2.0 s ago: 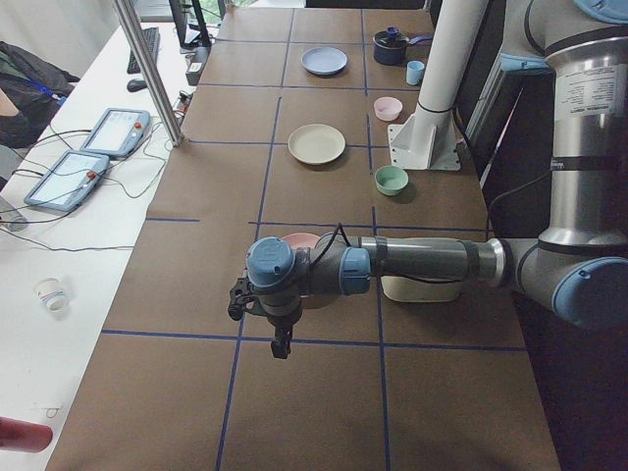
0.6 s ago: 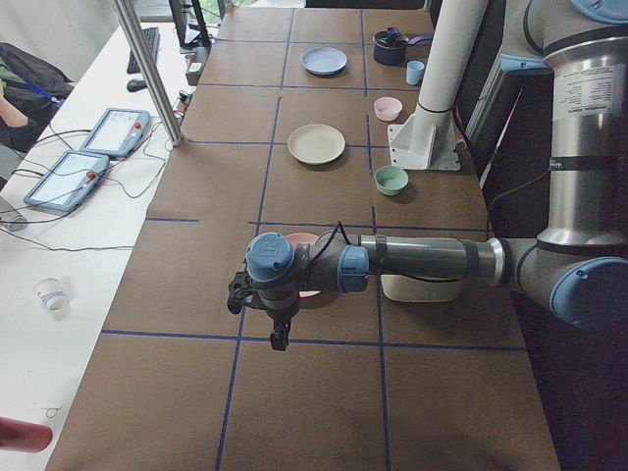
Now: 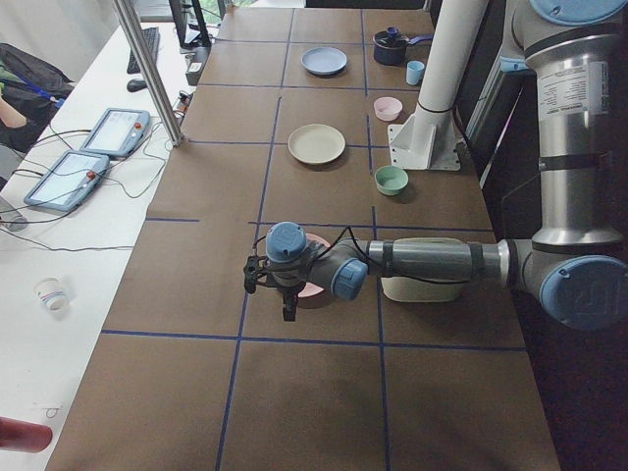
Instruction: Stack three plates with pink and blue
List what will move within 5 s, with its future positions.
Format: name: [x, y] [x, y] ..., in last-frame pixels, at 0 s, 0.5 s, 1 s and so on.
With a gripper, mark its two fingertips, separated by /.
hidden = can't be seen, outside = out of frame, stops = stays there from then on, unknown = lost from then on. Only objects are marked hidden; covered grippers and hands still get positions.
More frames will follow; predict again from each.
pink plate: [301, 265] [301, 265] [303, 264] [305, 262] [305, 249] [296, 216] [289, 183] [300, 156] [310, 131] [312, 139] [315, 143]
robot's left gripper: [292, 315]/[295, 283] [299, 313]/[299, 284] [305, 311]/[305, 284] [307, 308]/[308, 287] [311, 289]/[311, 287] [309, 270]/[309, 268] [298, 207]/[297, 205] [316, 156]/[316, 155] [325, 147]/[324, 146] [325, 150]/[324, 148] [330, 151]/[323, 137]
robot's right gripper: [321, 2]/outside [321, 2]/outside [321, 2]/outside [321, 2]/outside [320, 2]/outside [320, 2]/outside [317, 2]/outside [316, 5]/[316, 0] [316, 8]/[316, 3] [315, 15]/[315, 10] [315, 25]/[316, 19]

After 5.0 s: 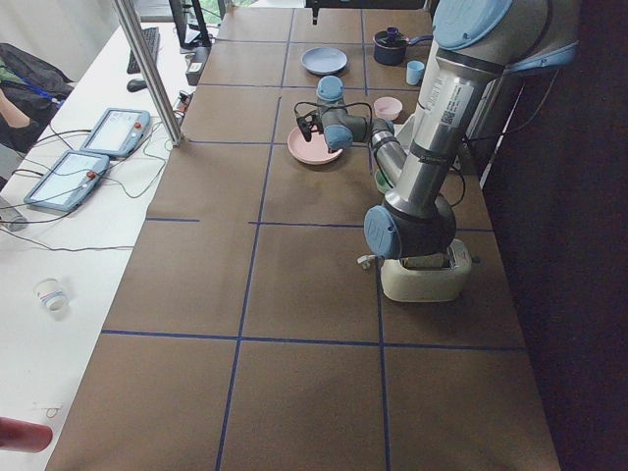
blue plate: [324, 61] [324, 61] [324, 61] [323, 61] [322, 61] [318, 56] [308, 56] [287, 75] [289, 102] [307, 129] [312, 134]
robot's left gripper: [330, 151]/[323, 138] [327, 151]/[317, 131] [324, 152]/[314, 132] [322, 153]/[311, 133] [319, 160]/[309, 139] [304, 176]/[296, 155] [276, 202]/[273, 180] [272, 237]/[274, 212] [274, 256]/[277, 230] [273, 275]/[278, 248] [273, 281]/[278, 253]
robot's right gripper: [315, 24]/[316, 18] [320, 40]/[321, 34] [324, 50]/[325, 44] [326, 55]/[326, 49] [325, 53]/[325, 52] [319, 46]/[319, 45] [306, 36]/[306, 36] [288, 49]/[288, 49] [296, 90]/[297, 90] [313, 111]/[313, 111] [317, 113]/[318, 110]

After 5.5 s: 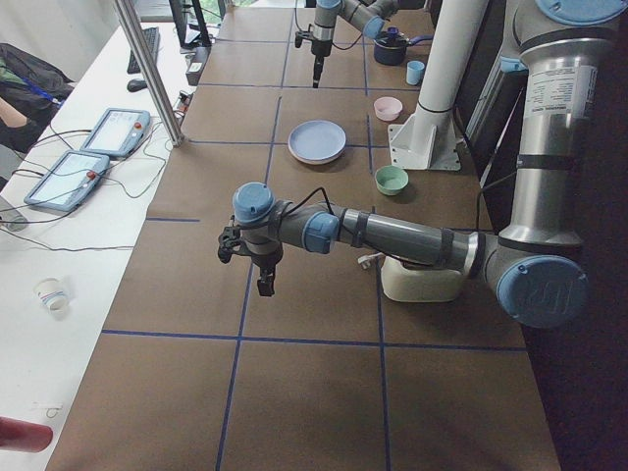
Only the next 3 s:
robot's left gripper: [271, 293]/[276, 263] [268, 327]/[275, 294] [273, 344]/[280, 309] [280, 349]/[286, 313] stops
robot's right gripper: [315, 87]/[316, 77] [304, 54]/[302, 44] [302, 22]/[298, 14] [308, 12]/[307, 5] [313, 3]/outside stops

